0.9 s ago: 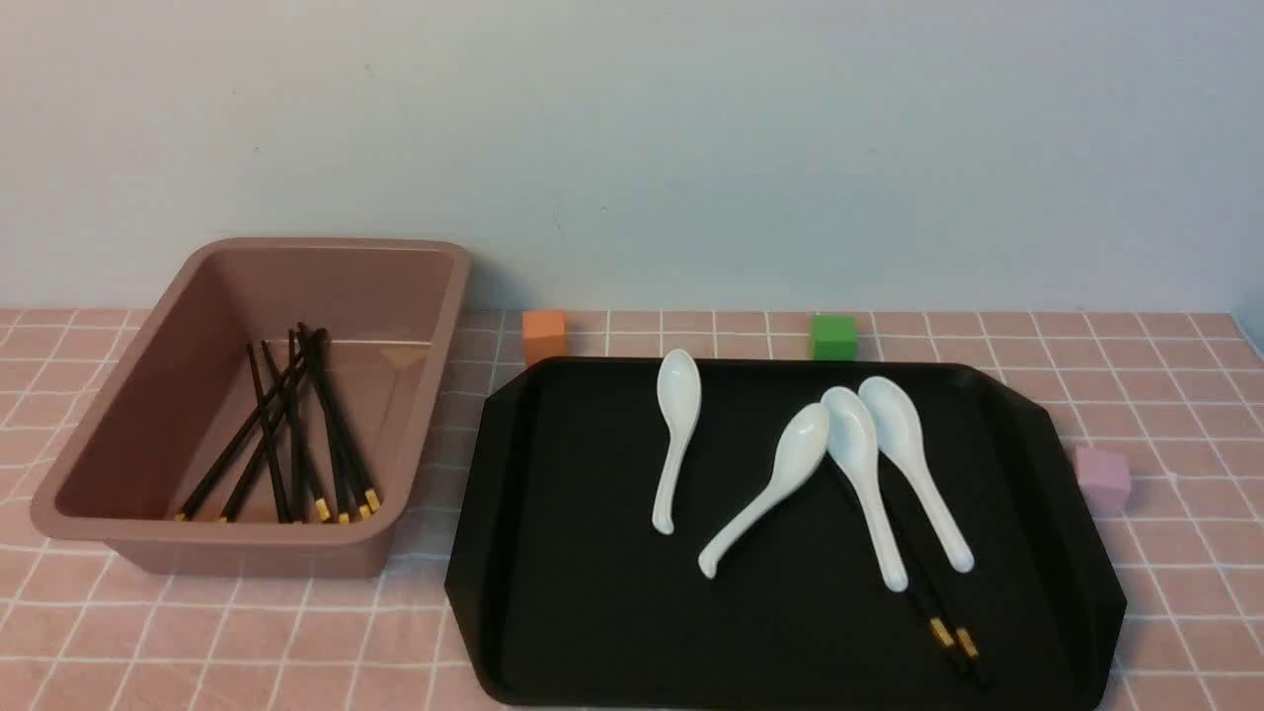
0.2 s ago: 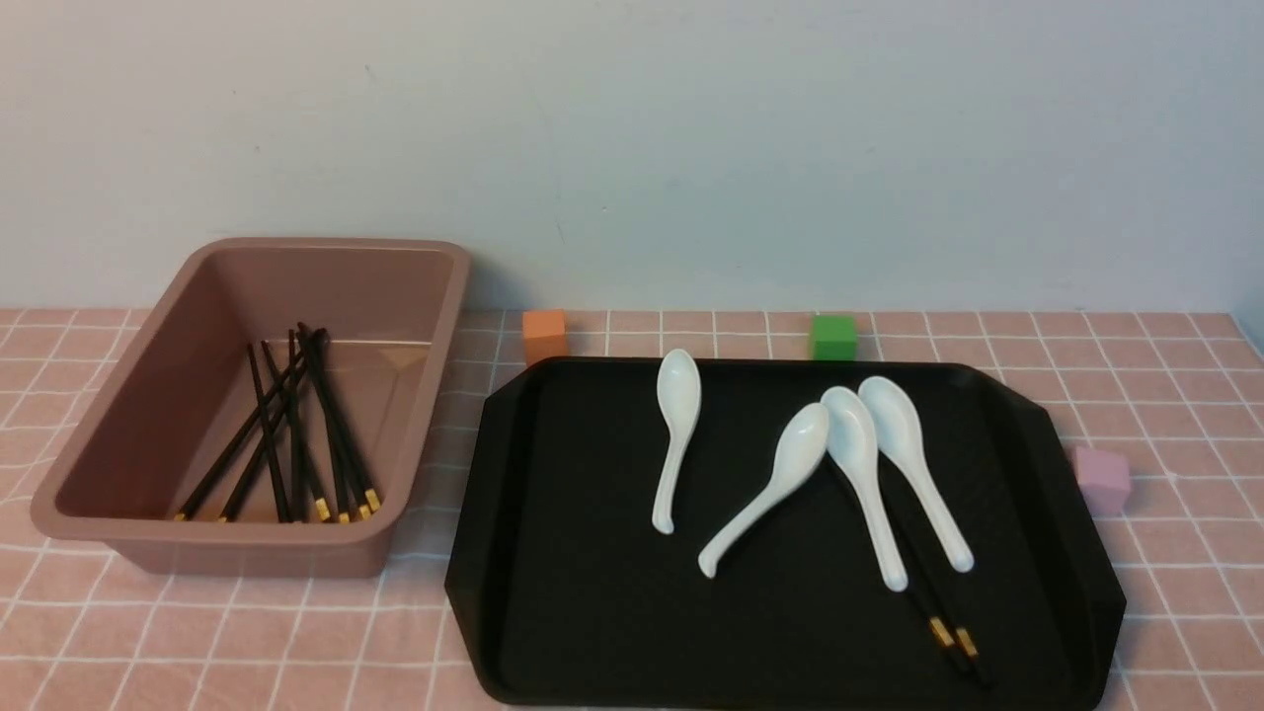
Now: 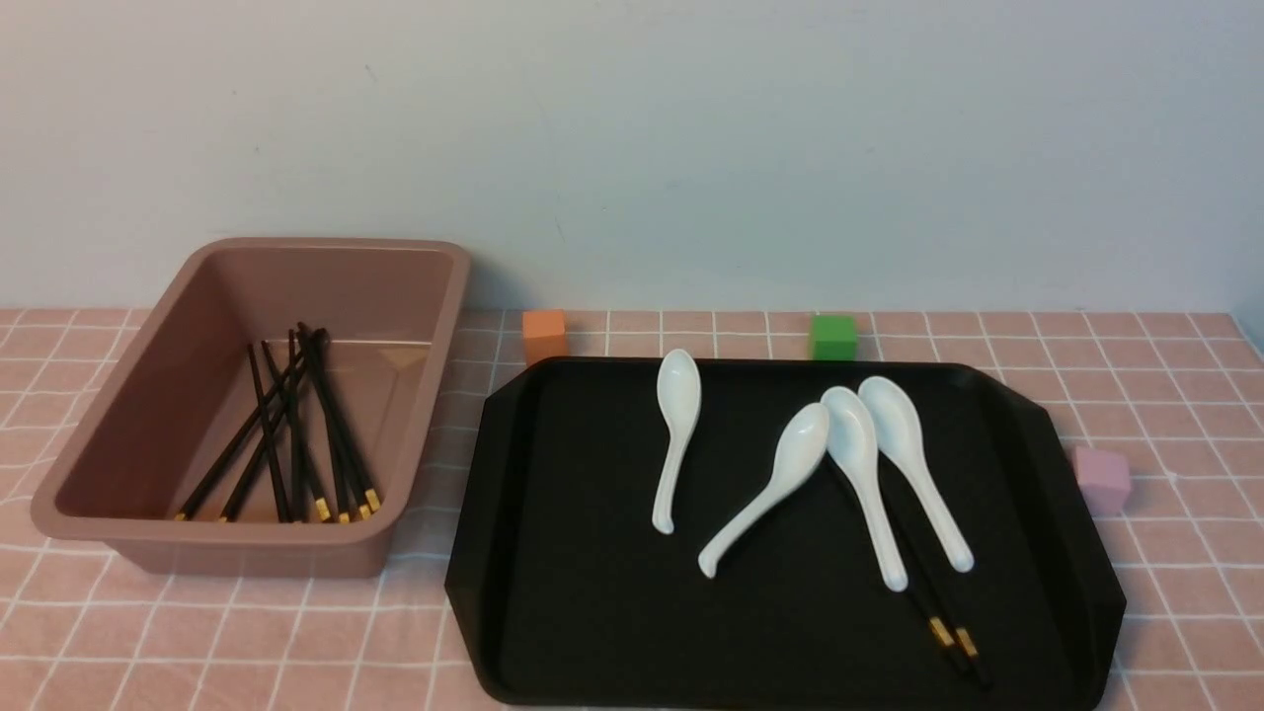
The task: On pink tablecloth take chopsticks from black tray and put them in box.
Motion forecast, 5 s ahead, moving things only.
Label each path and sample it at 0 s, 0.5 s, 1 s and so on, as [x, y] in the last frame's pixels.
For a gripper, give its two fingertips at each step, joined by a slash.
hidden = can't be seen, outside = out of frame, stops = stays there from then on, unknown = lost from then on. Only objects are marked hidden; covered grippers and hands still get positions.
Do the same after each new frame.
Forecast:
pair of black chopsticks: [912, 565] [912, 565] [912, 565] [912, 565] [912, 565] [912, 565] [912, 565] [921, 567] [935, 571] [939, 540] [725, 415]
white soup spoon: [863, 474] [863, 474] [863, 474] [863, 474] [863, 474] [863, 474] [863, 474] [873, 471] [889, 467] [926, 459] [927, 461]
white soup spoon: [910, 460] [910, 460] [910, 460] [910, 460] [910, 460] [910, 460] [910, 460] [913, 461] [916, 463] [955, 488] [965, 493]
robot's right gripper: outside outside outside [1260, 642]/[1262, 642] [962, 643]/[968, 641] [918, 642]/[981, 630] [908, 639]/[972, 627] [907, 637]/[966, 627] [923, 631]/[945, 627] [981, 617]/[1006, 612] [979, 590]/[1005, 586]

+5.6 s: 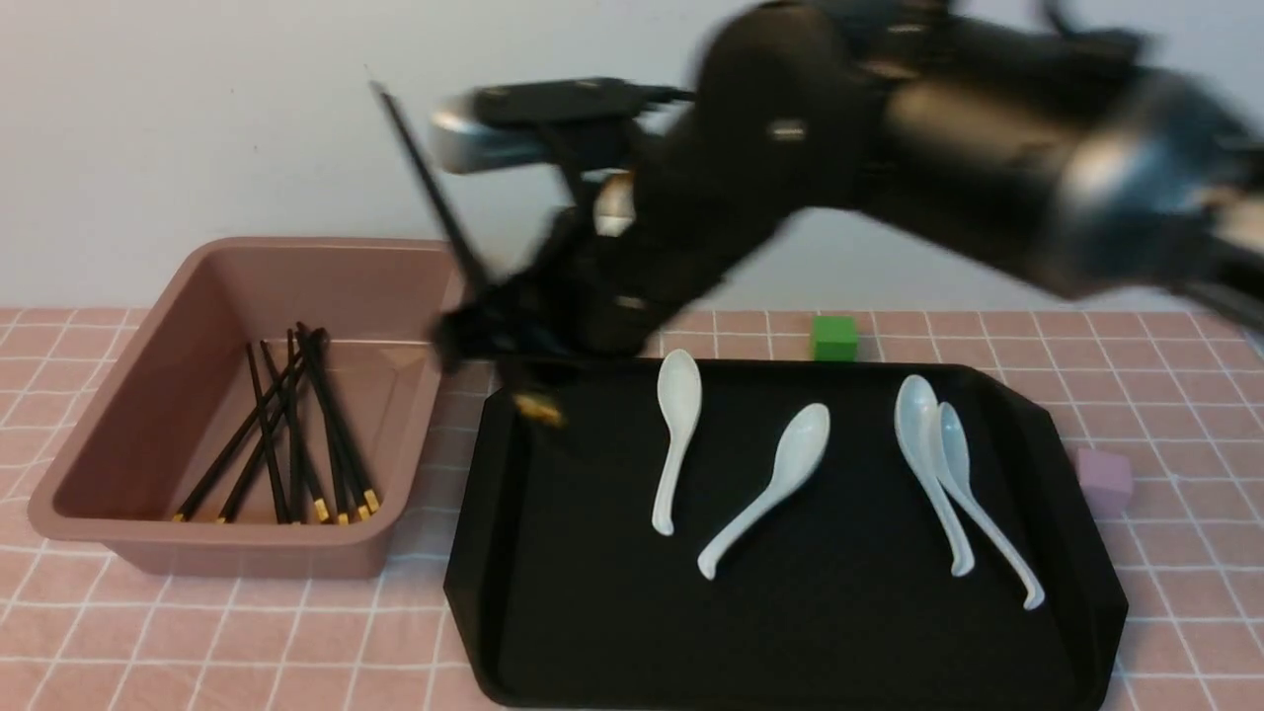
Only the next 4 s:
pair of black chopsticks: [468, 265] [275, 280] [332, 416] stops
robot's right gripper: [501, 387]/[528, 379] [303, 384]/[327, 377] [307, 380]/[385, 352] [433, 49]/[449, 44] [821, 298]/[821, 298] [1044, 338]/[1044, 338] outside outside outside

